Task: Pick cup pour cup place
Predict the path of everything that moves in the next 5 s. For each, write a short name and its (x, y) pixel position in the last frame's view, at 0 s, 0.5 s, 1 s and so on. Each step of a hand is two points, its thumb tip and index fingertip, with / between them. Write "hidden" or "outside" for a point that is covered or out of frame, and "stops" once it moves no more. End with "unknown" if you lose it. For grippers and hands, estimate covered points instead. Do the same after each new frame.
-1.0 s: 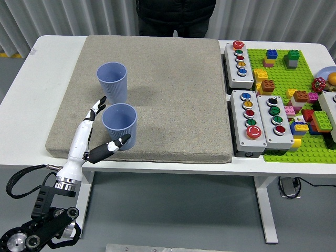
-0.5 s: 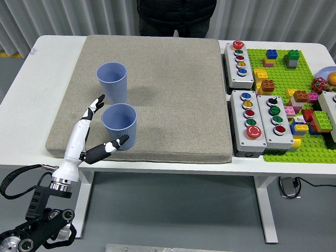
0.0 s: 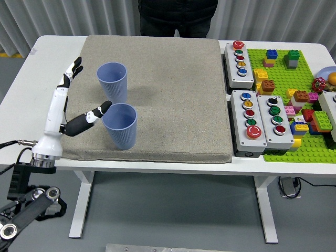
white and black robot hand: (110, 102)/(80, 58) (36, 7)/(0, 0) outside outside outside outside outside outside outside (9, 25)/(4, 15) outside

